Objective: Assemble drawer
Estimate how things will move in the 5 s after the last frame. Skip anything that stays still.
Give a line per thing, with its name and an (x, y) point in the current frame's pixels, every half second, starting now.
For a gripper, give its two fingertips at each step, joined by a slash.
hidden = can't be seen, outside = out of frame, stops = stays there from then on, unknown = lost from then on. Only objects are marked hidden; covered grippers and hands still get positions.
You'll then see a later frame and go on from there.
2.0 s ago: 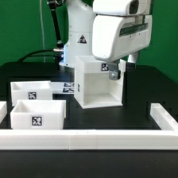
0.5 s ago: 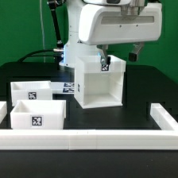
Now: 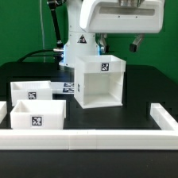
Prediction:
white drawer housing: (100, 81) (100, 81) (100, 81) (100, 81) (99, 82) (98, 83) (99, 85) (105, 94) (110, 101) (111, 100) (111, 97)
gripper: (108, 53)/(132, 52) (103, 52)/(125, 52) (103, 55)/(126, 54) (103, 63)/(125, 62) (112, 63)/(117, 63) (114, 63)/(115, 63) (116, 65)/(117, 65) (124, 73)/(126, 73) (132, 80)/(134, 80) (133, 80)/(135, 80) (136, 80)/(138, 80)

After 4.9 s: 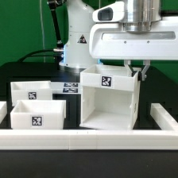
white drawer housing: (110, 98) (113, 96) (122, 95) (134, 93) (138, 96) (142, 100) (145, 104) stops
gripper: (137, 80)/(139, 80) (136, 80)/(138, 80) (140, 79)/(142, 80) (144, 80)/(145, 80) (147, 83)/(147, 84) (151, 88)/(152, 88) (156, 92)/(156, 93) (156, 92)/(157, 93) (150, 89)/(164, 97) (123, 60)/(147, 62) (114, 57)/(141, 58)

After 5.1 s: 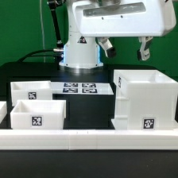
white drawer with knob: (38, 116) (38, 116) (38, 116) (38, 116) (38, 116) (38, 116) (38, 115) (38, 114) (38, 114) (38, 115) (41, 112)
gripper: (114, 57)/(141, 59) (80, 63)/(109, 64) (58, 86)/(89, 86) (59, 87)/(89, 88) (52, 102)/(82, 101) (51, 106)/(81, 105) (43, 112)/(71, 111) (46, 116)/(74, 115) (56, 118)/(67, 118) (61, 118)/(63, 118) (62, 113)/(64, 112)

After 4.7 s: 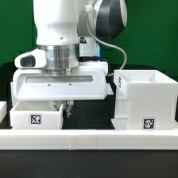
white drawer with knob: (38, 115) (42, 110) (48, 109) (56, 111) (59, 112) (70, 114) (80, 117) (89, 118) (99, 118) (100, 118) (102, 119)
gripper: (61, 118)/(63, 118) (63, 107)/(65, 107) (63, 107)/(65, 107) (67, 108)/(69, 108) (66, 109)/(66, 108) (68, 110)/(68, 109) (77, 113)/(77, 112) (81, 115)/(81, 114) (90, 115)/(90, 114) (91, 115)/(91, 114) (91, 115)/(91, 115)

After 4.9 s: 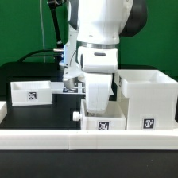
gripper: (92, 115)/(91, 115) (93, 116)/(93, 115) (93, 116)/(93, 115) (93, 116)/(93, 116) (95, 115)/(95, 115) (95, 117)/(95, 116) (94, 117)/(94, 116) stops

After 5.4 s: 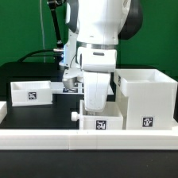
white drawer with knob: (100, 119) (102, 118) (100, 118) (100, 118) (103, 118) (104, 119) (104, 118) (104, 118) (104, 118) (105, 119) (106, 117)
gripper: (91, 116)/(90, 115) (90, 115)/(90, 114) (90, 115)/(90, 114) (89, 115)/(89, 114) (92, 115)/(92, 114) (95, 116)/(95, 115) (96, 116)/(96, 115) (93, 116)/(93, 115) (94, 115)/(94, 115) (94, 115)/(93, 114) (95, 112)/(95, 112)

